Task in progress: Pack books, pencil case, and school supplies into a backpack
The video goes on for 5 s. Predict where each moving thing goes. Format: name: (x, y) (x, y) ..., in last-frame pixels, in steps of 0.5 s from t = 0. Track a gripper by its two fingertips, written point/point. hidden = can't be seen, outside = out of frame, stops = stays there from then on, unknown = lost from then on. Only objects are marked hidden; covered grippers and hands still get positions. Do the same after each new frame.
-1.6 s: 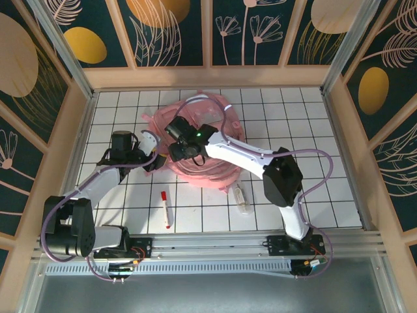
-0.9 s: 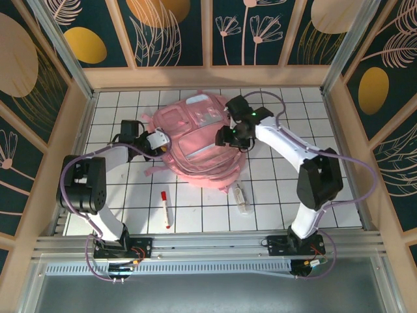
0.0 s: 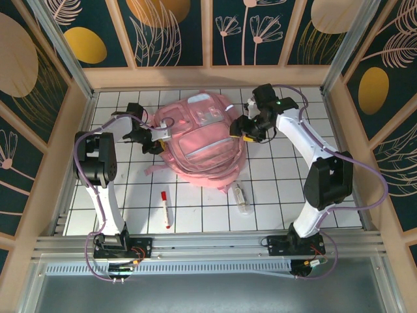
robot's left gripper: (165, 146)/(165, 150) (166, 147)/(166, 148) (164, 144)/(165, 149) (164, 136)/(165, 143) (166, 142)/(166, 149) (167, 145)/(167, 145) (164, 150)/(164, 150) (169, 155)/(169, 155) (168, 161)/(168, 161) (170, 158)/(170, 158) (171, 158)/(171, 158)
robot's right gripper: (231, 135)/(243, 137) (232, 141)/(243, 143) (232, 145)/(243, 147) (229, 146)/(240, 148) (228, 147)/(239, 149) (228, 147)/(239, 149) (216, 136)/(228, 137) (188, 137)/(203, 136) (191, 145)/(205, 143) (186, 160)/(196, 154) (186, 164)/(195, 156)

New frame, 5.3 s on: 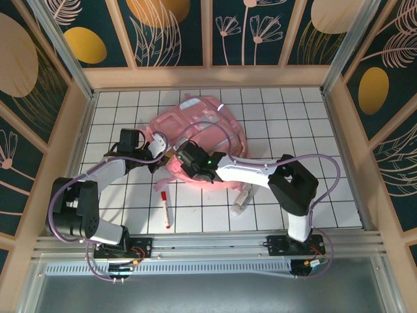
pink backpack: (198, 143) (195, 137) (196, 137) (197, 137) (197, 137) (196, 136) (193, 133) (192, 131) (191, 128) stops
robot's left gripper: (171, 156)/(172, 156) (170, 157)/(171, 159) (159, 143)/(166, 154) (168, 141)/(173, 151) (174, 145)/(174, 145) (173, 148)/(173, 148) (182, 155)/(182, 155) (196, 161)/(196, 161) (220, 170)/(222, 176) (188, 145)/(192, 158) (188, 146)/(187, 159)
robot's right gripper: (191, 158)/(191, 158) (185, 146)/(185, 146) (190, 145)/(190, 145) (190, 143)/(190, 143) (190, 143)/(191, 143) (191, 143)/(191, 143) (182, 139)/(182, 139) (183, 140)/(183, 140) (184, 137)/(184, 137) (201, 119)/(209, 119) (217, 150)/(225, 149)

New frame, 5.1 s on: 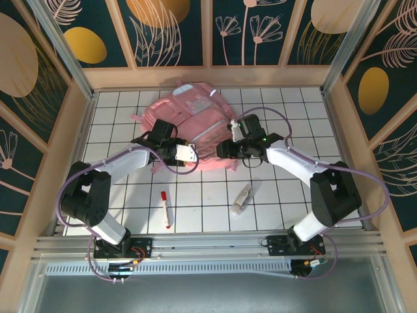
pink backpack: (191, 127) (191, 125) (192, 125) (192, 125) (193, 125) (198, 126) (205, 129) (212, 133) (212, 132) (208, 131) (205, 135)
robot's left gripper: (187, 148)/(186, 159) (190, 151)/(190, 151) (191, 144)/(191, 145) (192, 144)/(192, 144) (190, 143)/(190, 143) (188, 142)/(188, 142) (179, 126)/(181, 138) (201, 147)/(200, 158) (204, 148)/(204, 149) (194, 140)/(194, 140) (189, 146)/(189, 146)
robot's right gripper: (217, 152)/(225, 151) (213, 155)/(221, 154) (206, 154)/(217, 150) (203, 153)/(210, 149) (212, 149)/(212, 149) (229, 142)/(229, 142) (206, 149)/(207, 149) (204, 151)/(205, 151) (208, 154)/(208, 154) (228, 150)/(228, 150) (243, 134)/(243, 134)

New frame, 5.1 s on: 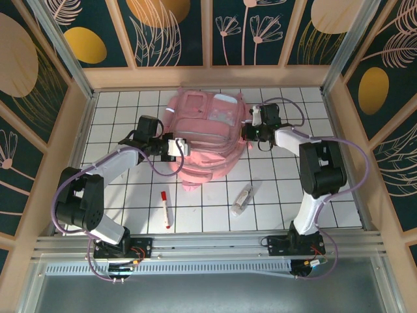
pink backpack: (205, 136) (203, 136) (203, 136) (203, 136) (203, 136) (203, 135) (205, 135) (208, 138) (209, 136) (211, 135) (214, 137)
robot's left gripper: (188, 148)/(188, 148) (184, 145)/(185, 155) (184, 135)/(185, 147) (188, 137)/(187, 151) (185, 142)/(184, 155) (184, 146)/(184, 146) (185, 140)/(185, 140) (186, 143)/(186, 143) (188, 137)/(188, 137) (201, 142)/(201, 142) (205, 146)/(205, 146)
robot's right gripper: (244, 132)/(244, 132) (248, 127)/(254, 128) (237, 135)/(244, 129) (231, 133)/(235, 124) (228, 145)/(228, 135) (227, 151)/(227, 140) (227, 148)/(227, 147) (218, 160)/(218, 160) (218, 158)/(218, 158) (234, 143)/(234, 142) (217, 152)/(217, 152)

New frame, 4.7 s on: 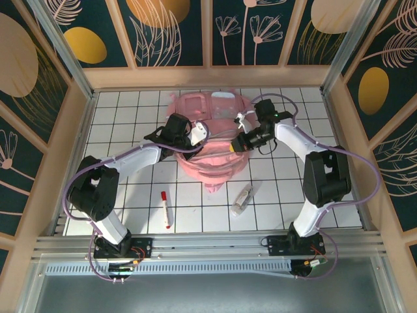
pink backpack: (212, 136) (215, 138) (217, 139) (219, 141) (218, 141) (214, 140) (215, 140) (216, 141) (216, 143) (216, 143) (216, 151)
robot's left gripper: (202, 144)/(202, 144) (205, 146)/(205, 146) (210, 147)/(210, 147) (211, 149)/(211, 149) (208, 145)/(209, 149) (202, 147)/(209, 151) (206, 143)/(213, 146) (210, 144)/(210, 144) (182, 140)/(182, 140) (182, 132)/(182, 133) (166, 119)/(173, 136)
robot's right gripper: (231, 149)/(231, 149) (208, 151)/(208, 151) (229, 153)/(233, 146) (232, 144)/(233, 134) (226, 138)/(226, 137) (222, 135)/(222, 134) (222, 136)/(222, 135) (223, 137)/(223, 136) (225, 140)/(225, 140) (223, 143)/(223, 142) (224, 138)/(224, 137)

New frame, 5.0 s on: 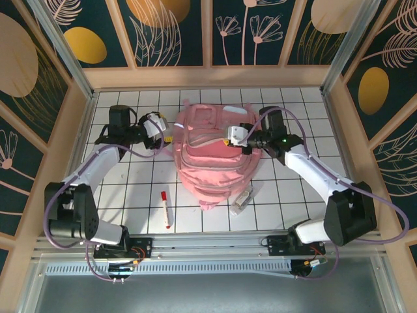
pink backpack: (216, 151) (214, 150) (212, 149) (212, 147) (214, 145) (217, 144) stops
clear plastic case: (242, 201) (242, 201) (242, 201) (242, 201) (242, 201) (242, 201) (240, 200) (243, 202) (233, 175) (224, 148) (218, 132)
robot's left gripper: (166, 120)/(173, 136) (191, 128)/(193, 148) (198, 129)/(199, 154) (199, 130)/(199, 130) (202, 126)/(202, 126) (211, 129)/(211, 129) (211, 127)/(211, 127) (210, 126)/(210, 126) (209, 127)/(209, 128) (211, 128)/(211, 129) (212, 123)/(212, 123)
robot's right gripper: (224, 138)/(224, 138) (219, 135)/(219, 134) (220, 127)/(220, 126) (220, 132)/(229, 121) (245, 187)/(262, 201) (236, 188)/(251, 201) (238, 191)/(248, 201) (242, 196)/(250, 204) (234, 168)/(240, 177) (232, 133)/(235, 143) (221, 120)/(225, 136)

